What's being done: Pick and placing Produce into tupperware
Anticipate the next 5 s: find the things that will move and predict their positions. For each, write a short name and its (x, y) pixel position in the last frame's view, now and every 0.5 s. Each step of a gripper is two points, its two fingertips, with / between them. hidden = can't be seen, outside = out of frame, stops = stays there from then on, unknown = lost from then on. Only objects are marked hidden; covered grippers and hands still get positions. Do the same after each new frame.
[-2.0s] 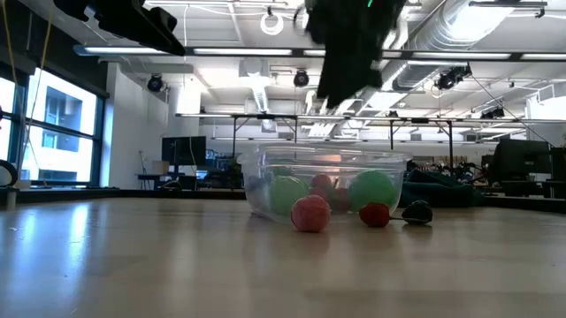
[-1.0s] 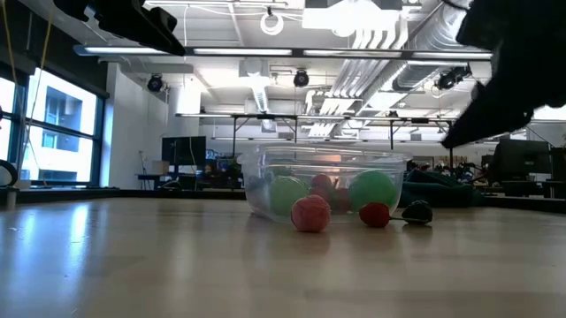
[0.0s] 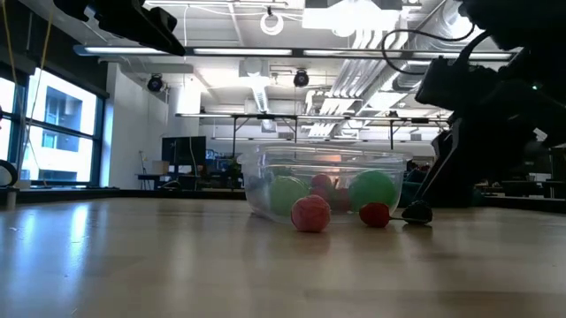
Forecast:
small dark fruit: (417, 213) (417, 213) (418, 213) (419, 213) (423, 207) (422, 175) (352, 91) (323, 143) (319, 174) (319, 176) (318, 179)
robot's right gripper: (424, 201)/(417, 202) (419, 219)/(412, 219) (419, 221)/(413, 221) (419, 222)/(415, 222) (429, 220)/(425, 222) (426, 180)/(421, 185) (337, 79)/(338, 85) (318, 157)/(321, 159) (317, 176)/(320, 178) (309, 170)/(313, 173) (315, 42)/(318, 53)

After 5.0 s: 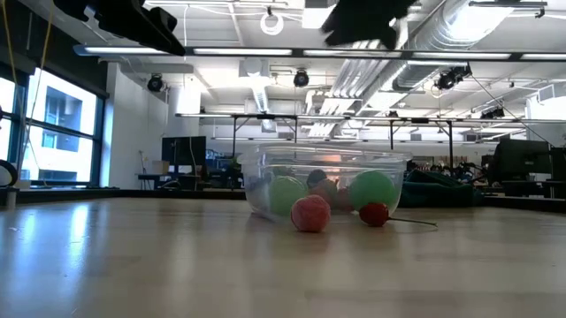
red cherry with stem: (374, 214) (374, 214) (374, 214) (374, 214) (374, 214) (372, 215) (373, 215) (373, 215) (375, 213) (372, 151) (340, 49)
robot's right gripper: (320, 34)/(324, 46) (406, 60)/(408, 73) (391, 179)/(401, 181) (373, 199)/(385, 198) (364, 208)/(377, 207) (348, 215)/(360, 214) (356, 224)/(369, 223) (361, 226)/(371, 225) (362, 226)/(369, 225) (367, 168)/(371, 171) (320, 32)/(324, 40)

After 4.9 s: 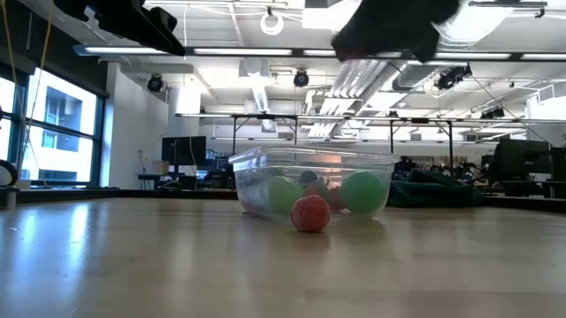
red cherry with stem: (350, 43) (311, 64) (311, 104) (311, 144) (310, 176) (306, 176) (302, 178) (295, 181) stops
robot's right gripper: (333, 53)/(337, 61) (299, 69)/(303, 74) (307, 162)/(312, 164) (307, 168)/(312, 170) (306, 175)/(311, 177) (302, 174)/(309, 177) (296, 170)/(304, 174) (274, 104)/(282, 112) outside (310, 64)/(309, 79) (322, 168)/(334, 174)

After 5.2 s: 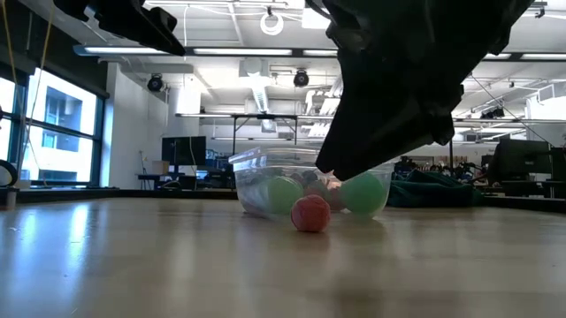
wrinkled pink-red fruit: (310, 214) (310, 214) (310, 214) (310, 214) (308, 192) hidden hidden (313, 154) (315, 160) (317, 172) (318, 179)
robot's right gripper: (321, 172)/(336, 178) (297, 201)/(322, 205) (290, 219)/(314, 220) (295, 222)/(312, 222) (294, 219)/(307, 220) (288, 84)/(298, 98) outside/(309, 6) (304, 129)/(310, 134) (310, 169)/(316, 173) (314, 180)/(320, 182) (309, 178)/(316, 182)

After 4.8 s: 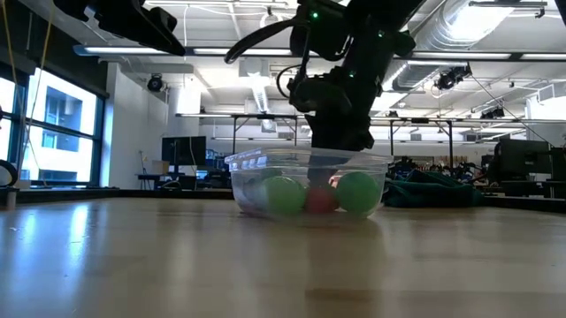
small dark fruit: (303, 181) (303, 181) (303, 181) (306, 181) (318, 181) stops
wrinkled pink-red fruit: (318, 178) (317, 180) (316, 183) (319, 184) (333, 184) stops
clear plastic tupperware: (309, 183) (309, 183) (309, 183) (313, 183) (332, 181) (339, 181) stops
light green fruit: (283, 195) (283, 195) (283, 195) (285, 195) (297, 197) stops
darker green round fruit: (357, 192) (357, 192) (357, 192) (362, 192) (386, 193) (394, 193) stops
smooth red fruit: (321, 200) (321, 200) (321, 200) (324, 200) (342, 202) (348, 203) stops
robot's right gripper: (312, 180)/(319, 183) (306, 177)/(314, 181) (306, 152)/(314, 158) (333, 162)/(340, 167) (350, 154)/(356, 164) (344, 129)/(350, 146) (306, 71)/(307, 91) (284, 46)/(283, 55) (294, 143)/(292, 147) (297, 192)/(297, 194) (290, 204)/(292, 206)

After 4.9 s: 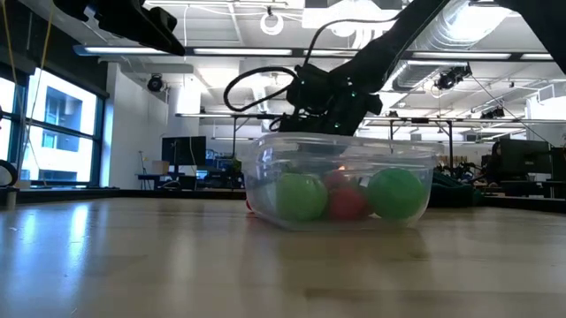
wrinkled pink-red fruit: (337, 184) (335, 186) (335, 186) (335, 186) (335, 186) (330, 188) (315, 193) stops
clear plastic tupperware: (339, 181) (339, 181) (339, 181) (339, 181) (339, 181) (333, 180) (319, 179) stops
light green fruit: (300, 197) (303, 197) (303, 197) (303, 197) (303, 197) (299, 197) (289, 198) stops
darker green round fruit: (394, 193) (394, 193) (394, 193) (394, 193) (394, 193) (391, 193) (383, 193) stops
robot's right gripper: (291, 203)/(292, 205) (289, 203)/(292, 206) (293, 189)/(294, 191) (293, 191)/(291, 191) (305, 200)/(298, 199) (301, 208)/(292, 205) (297, 207)/(288, 204) (293, 205)/(284, 202) (289, 209)/(281, 206) stops

